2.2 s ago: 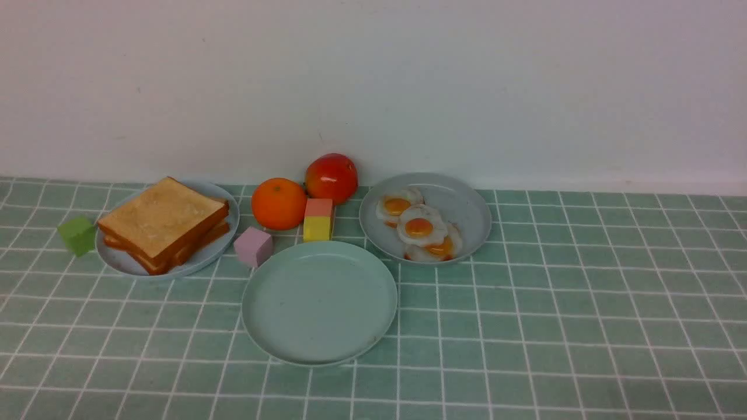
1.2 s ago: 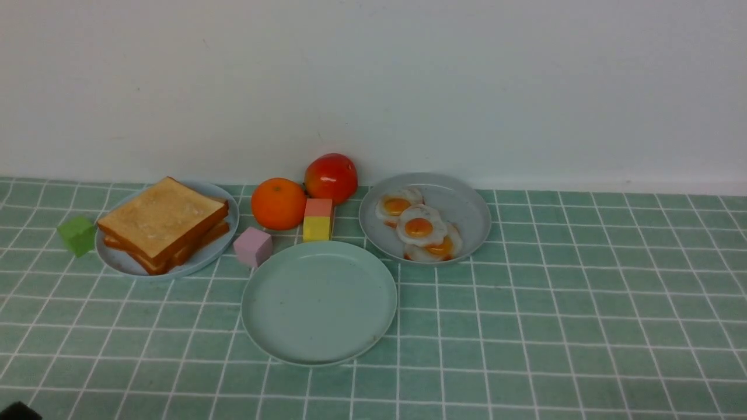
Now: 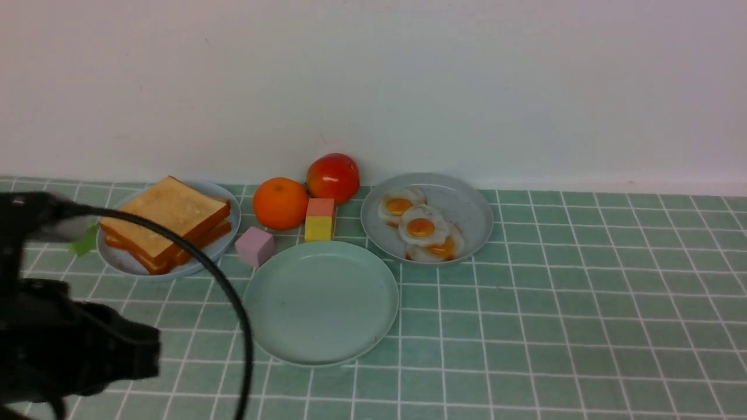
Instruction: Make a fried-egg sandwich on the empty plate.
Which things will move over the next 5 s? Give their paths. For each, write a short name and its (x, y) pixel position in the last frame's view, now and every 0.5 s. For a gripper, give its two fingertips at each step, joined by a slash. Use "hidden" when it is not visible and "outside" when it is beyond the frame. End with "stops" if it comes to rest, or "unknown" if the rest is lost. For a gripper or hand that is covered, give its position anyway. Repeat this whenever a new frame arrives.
toast slice: (163, 218) (163, 218) (164, 217) (167, 215) (236, 247) (305, 279) (320, 296) (321, 303) stops
robot's left gripper: (147, 341)/(147, 341) (150, 233)/(150, 233) (167, 214)/(188, 227) (179, 228)/(192, 236) (181, 189)/(186, 191) (323, 289)/(327, 294) (323, 281)/(349, 306) (203, 166)/(203, 166) (69, 322)/(69, 322) (70, 321)/(70, 321) (75, 324)/(75, 324)
robot's right gripper: outside outside outside outside outside outside (727, 289)/outside (564, 222)/(589, 217) (462, 209)/(483, 209) (427, 207)/(447, 207) (420, 212)/(440, 213)

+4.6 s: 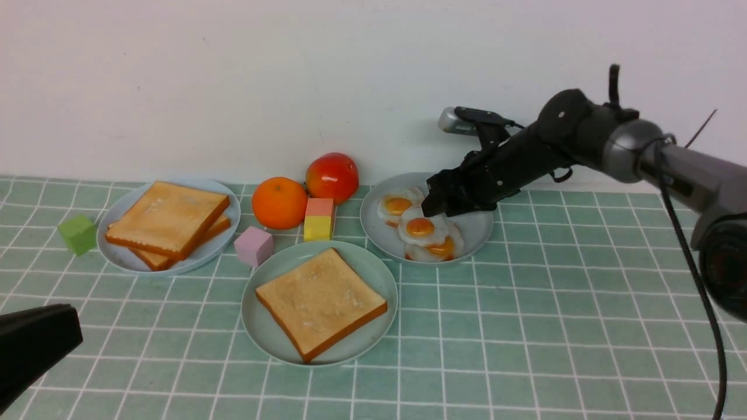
toast slice: (168, 220) (168, 220) (168, 220) (168, 220) (168, 220) (168, 220) (168, 220) (168, 220) (168, 220) (218, 236) (301, 261)
fried egg: (421, 225) (421, 225) (418, 216) (388, 229) (323, 287) (316, 297) stops
robot's left gripper: (71, 322)/(71, 322) (76, 325)/(76, 325) (74, 331)/(74, 331) (56, 339)/(56, 340) (50, 343)/(50, 343) (69, 356)/(69, 356) (204, 298)/(204, 298) (175, 215)/(183, 218) (172, 227)/(201, 243) (177, 206)/(185, 210) (303, 273)/(309, 282)
robot's right gripper: (424, 209)/(445, 209) (419, 213)/(439, 213) (429, 202)/(434, 202) (387, 212)/(392, 212) (322, 259)/(330, 259) (350, 229)/(379, 231) (583, 192)/(584, 191) (685, 250)/(687, 248) (681, 271)/(684, 269) (683, 282)/(685, 280) (706, 295)/(710, 292)

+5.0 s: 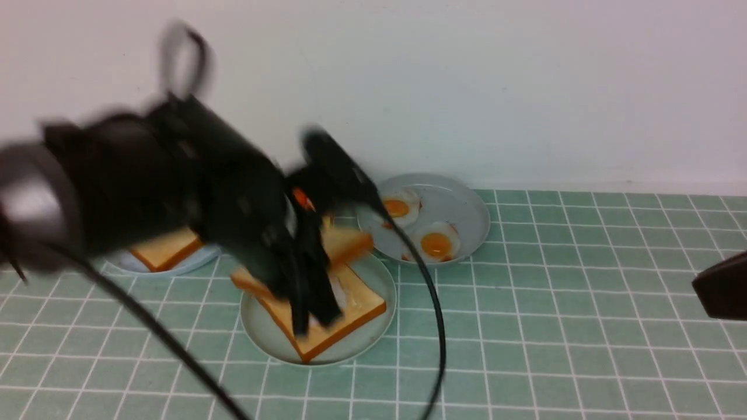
toast slice: (301, 261) (321, 292) (317, 279) (317, 286) stops
robot's left gripper: (303, 273)/(309, 282) (324, 311)/(329, 320) (321, 293)/(327, 303) (317, 306)/(326, 321) (321, 301)/(340, 329) (274, 203)/(274, 203) (163, 393)/(164, 393) outside outside stops
robot's right gripper: (706, 295)/(710, 292) outside outside outside outside outside outside outside outside outside outside

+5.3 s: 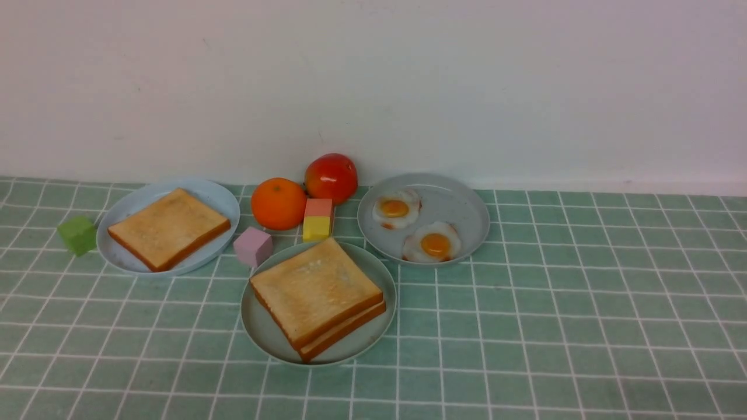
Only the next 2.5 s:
robot's left gripper: outside outside (31, 401)/(32, 401) outside stops

